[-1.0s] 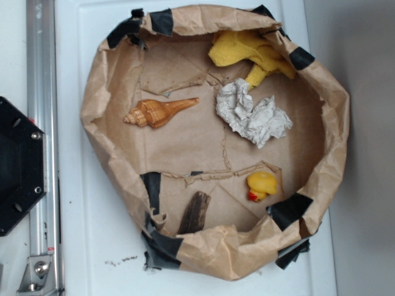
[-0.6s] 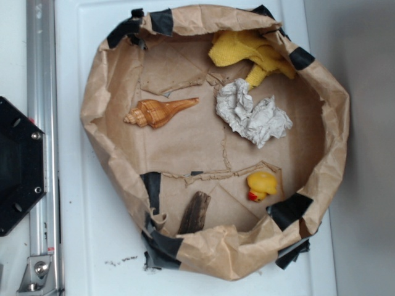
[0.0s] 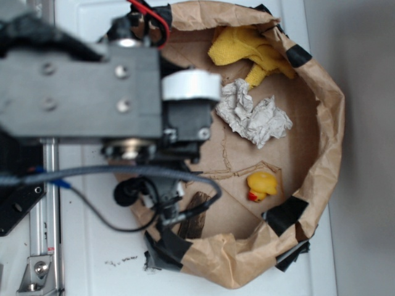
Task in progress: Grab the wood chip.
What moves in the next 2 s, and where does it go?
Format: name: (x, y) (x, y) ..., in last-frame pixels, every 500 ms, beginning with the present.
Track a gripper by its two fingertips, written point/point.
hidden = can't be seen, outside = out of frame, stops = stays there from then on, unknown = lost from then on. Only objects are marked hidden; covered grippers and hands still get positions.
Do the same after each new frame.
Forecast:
black robot gripper: (172, 217)/(146, 54) (214, 205)/(174, 109) (218, 221)/(185, 137) (218, 225)/(185, 166) (215, 221)/(178, 196)

